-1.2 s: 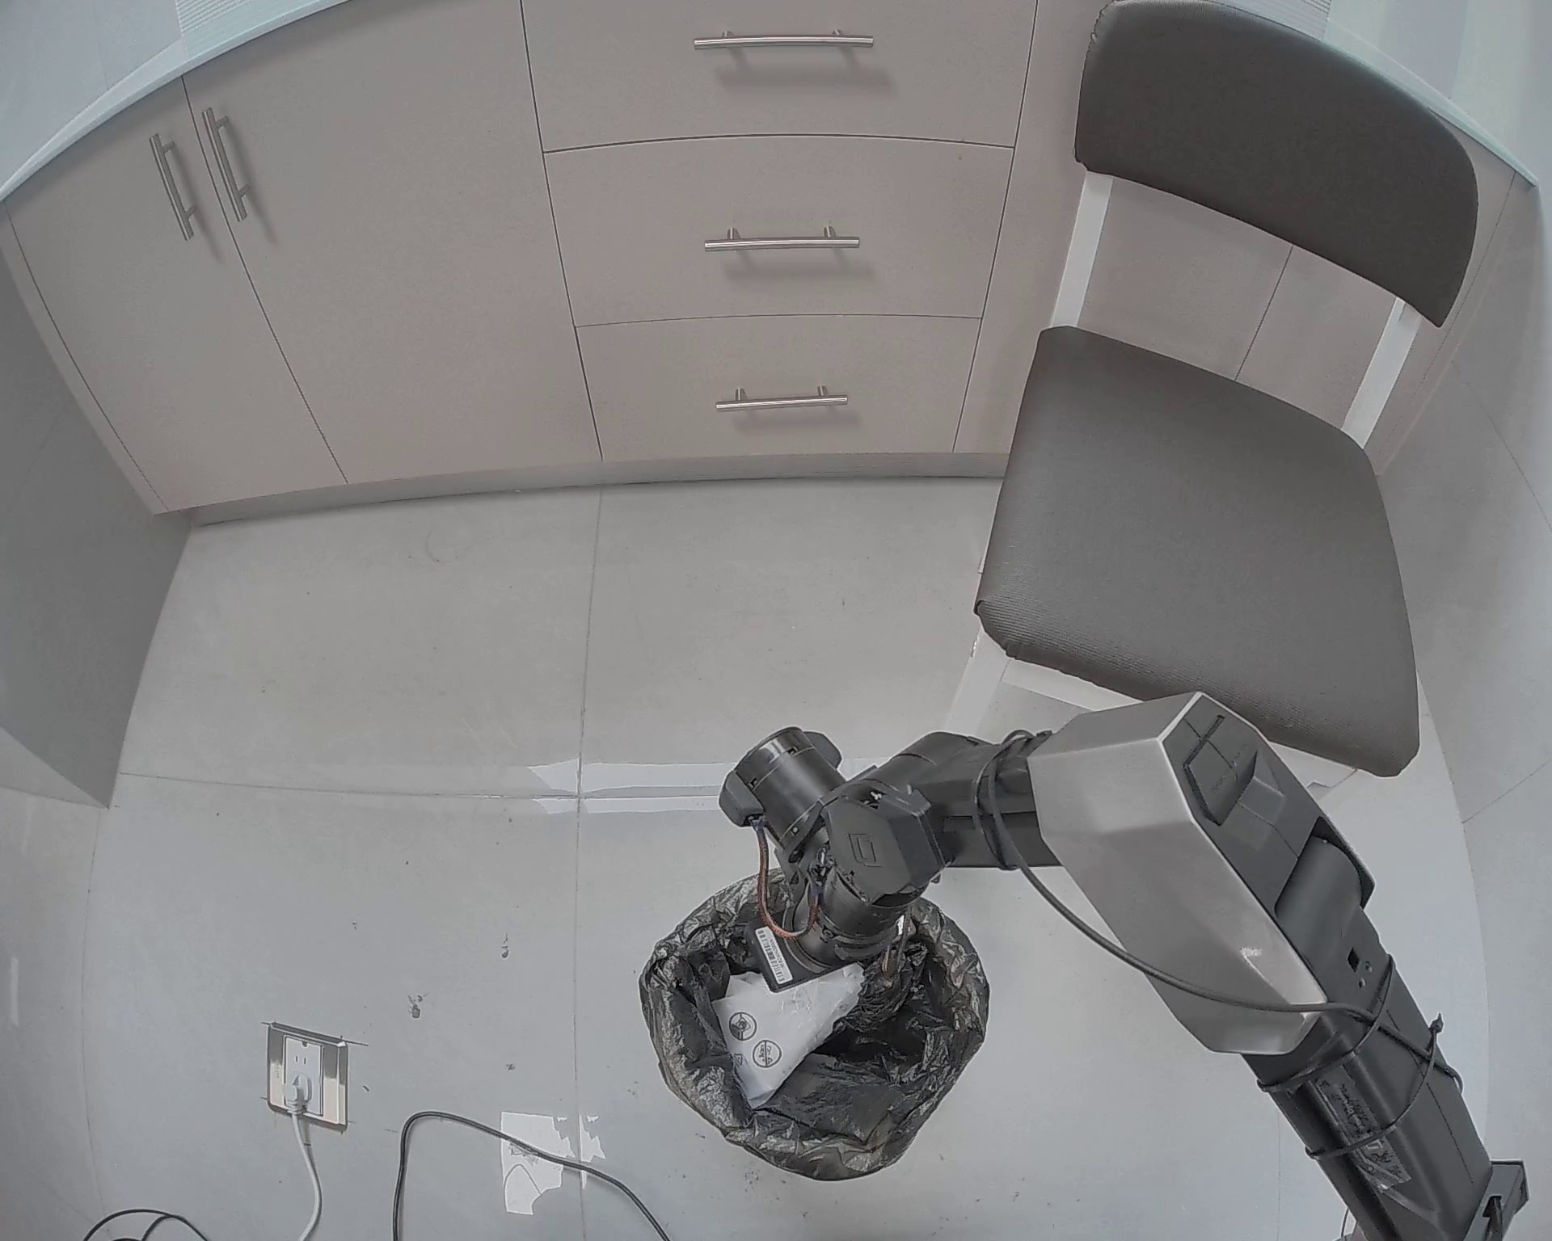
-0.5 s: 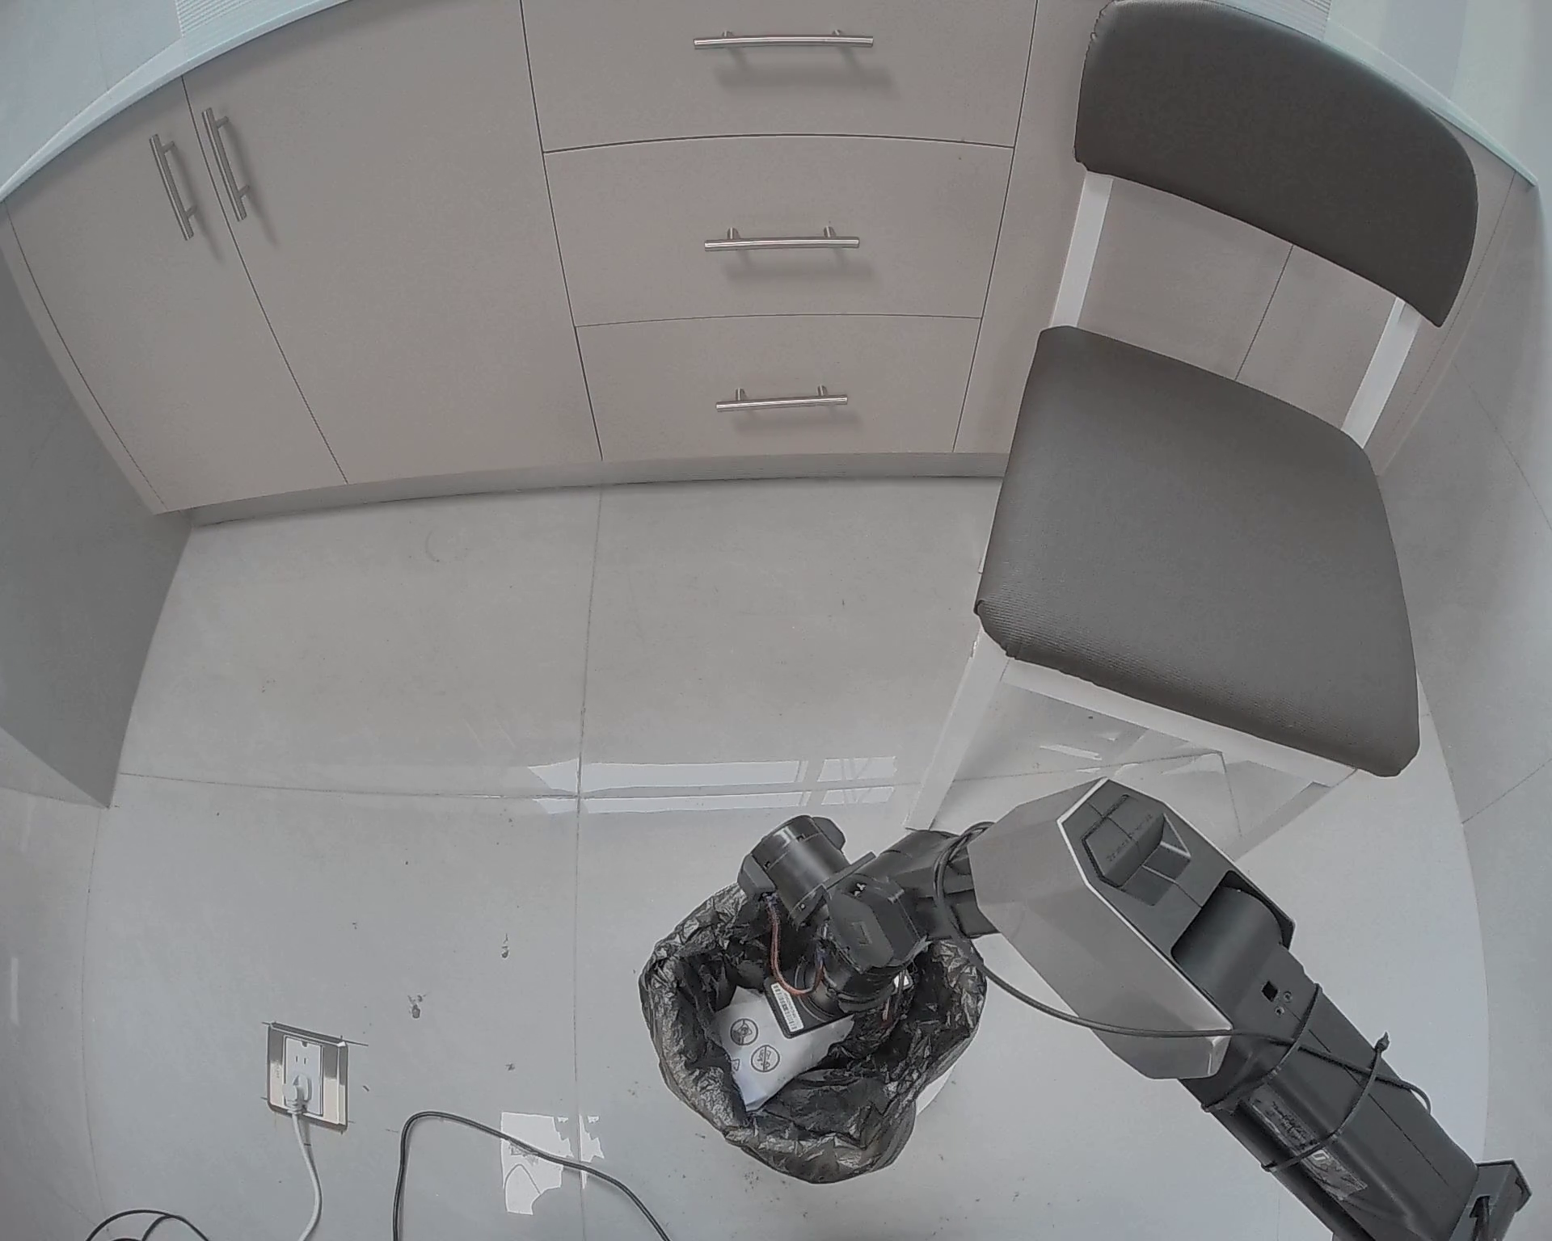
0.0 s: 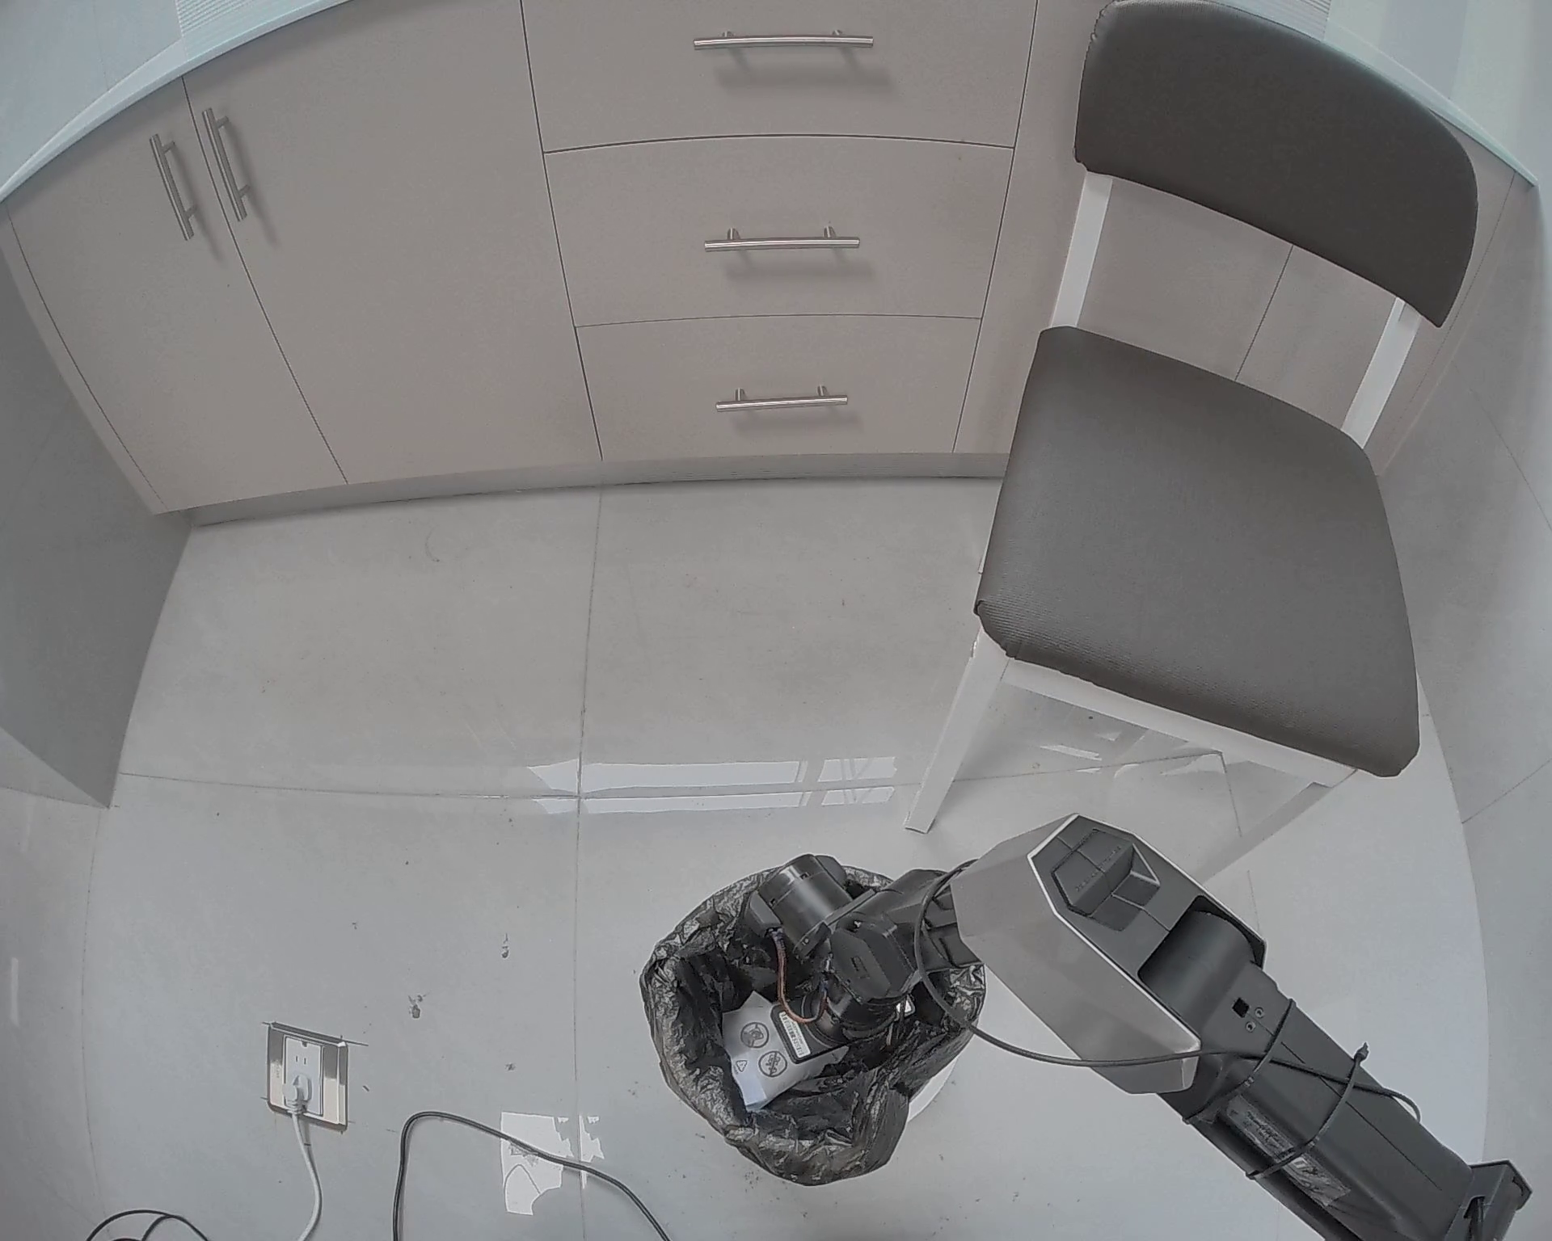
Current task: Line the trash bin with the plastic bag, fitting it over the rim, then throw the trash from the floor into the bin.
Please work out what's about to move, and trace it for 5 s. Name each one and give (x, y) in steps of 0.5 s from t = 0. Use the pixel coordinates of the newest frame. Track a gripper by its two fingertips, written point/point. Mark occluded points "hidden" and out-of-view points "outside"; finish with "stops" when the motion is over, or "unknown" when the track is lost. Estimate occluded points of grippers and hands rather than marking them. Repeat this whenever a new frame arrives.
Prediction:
robot's left gripper: outside outside outside outside outside/(93, 1047) (45, 1038)/(155, 1086) (54, 1041)/(163, 1091) (57, 1042)/(168, 1094) (68, 1047)/(174, 1096) (78, 1048)/(191, 1108) (80, 1048)/(192, 1109)
robot's right gripper: (825, 1033)/(829, 1031) (832, 1050)/(836, 1048) (844, 993)/(848, 992) (885, 834)/(891, 833) (1098, 611)/(1104, 610) (1532, 484)/(1535, 485) outside stops

